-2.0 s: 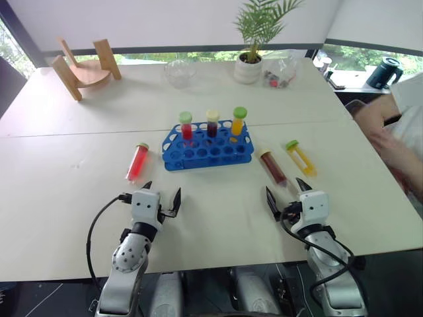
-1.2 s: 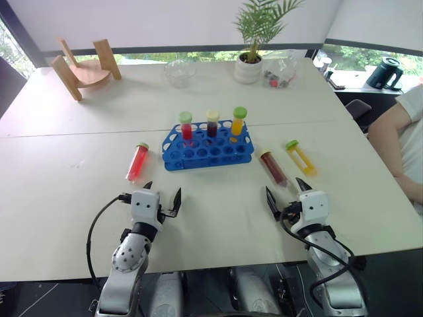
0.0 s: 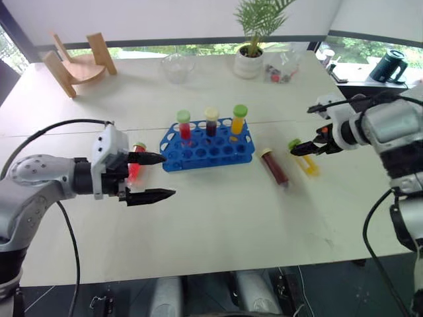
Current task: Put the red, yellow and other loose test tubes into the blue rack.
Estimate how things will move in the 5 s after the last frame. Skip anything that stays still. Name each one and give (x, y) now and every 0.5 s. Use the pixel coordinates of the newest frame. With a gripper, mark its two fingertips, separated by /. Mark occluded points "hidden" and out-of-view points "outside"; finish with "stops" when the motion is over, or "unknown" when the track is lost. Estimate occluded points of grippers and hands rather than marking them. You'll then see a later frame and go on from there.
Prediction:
yellow test tube with green cap: (304, 157) (299, 155) (285, 102) (243, 112) (236, 125) (239, 129) (238, 131) (236, 139) stops
dark brown test tube with cream cap: (276, 168) (269, 166) (272, 167) (270, 166) (270, 166) (270, 166) (270, 166) (270, 166) (270, 166) (274, 165) (210, 156)
left gripper: (167, 158)/(176, 192) (167, 163)/(175, 197) (155, 157)/(168, 188) (160, 153)/(174, 183) (159, 155)/(172, 186) (159, 154)/(172, 185) (159, 153)/(173, 184) (166, 156)/(180, 187) (170, 158)/(184, 188) (167, 157)/(183, 186) (157, 156)/(172, 185)
right gripper: (290, 153)/(309, 143) (288, 156)/(299, 145) (274, 100)/(283, 94) (232, 105)/(250, 100) (227, 118)/(243, 115) (229, 122)/(245, 118) (224, 126)/(245, 121) (255, 139)/(274, 123) (256, 162)/(272, 150) (258, 162)/(266, 155) (196, 155)/(212, 143)

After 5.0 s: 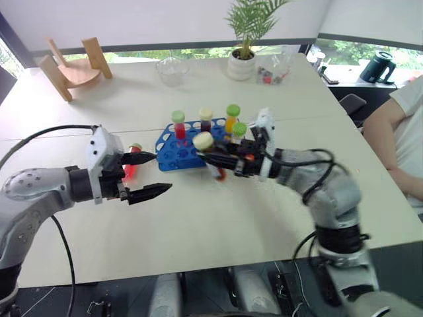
yellow test tube with green cap: (237, 140) (237, 140) (238, 139) (240, 139) (242, 140) (245, 141) (248, 142) stops
dark brown test tube with cream cap: (210, 156) (210, 132) (210, 140) (211, 144) (213, 145) (217, 145) stops
red test tube with green cap: (131, 164) (131, 164) (131, 164) (131, 164) (133, 163) (137, 161) (147, 146) (177, 130) (193, 133) (195, 136) (193, 143)
left gripper: (157, 156)/(172, 185) (155, 155)/(170, 184) (155, 157)/(170, 185) (137, 138)/(158, 159) (140, 146)/(149, 157) (145, 153)/(148, 159) (152, 134)/(158, 139) (177, 116)/(188, 120) (190, 120)/(203, 124) (191, 121)/(207, 128) (190, 125)/(212, 139)
right gripper: (196, 155)/(212, 143) (200, 122)/(217, 120) (196, 129)/(217, 122) (203, 164)/(218, 140) (226, 187)/(223, 149) (234, 194)/(225, 150) (239, 190)/(235, 147) (237, 186)/(240, 144) (235, 185)/(240, 144) stops

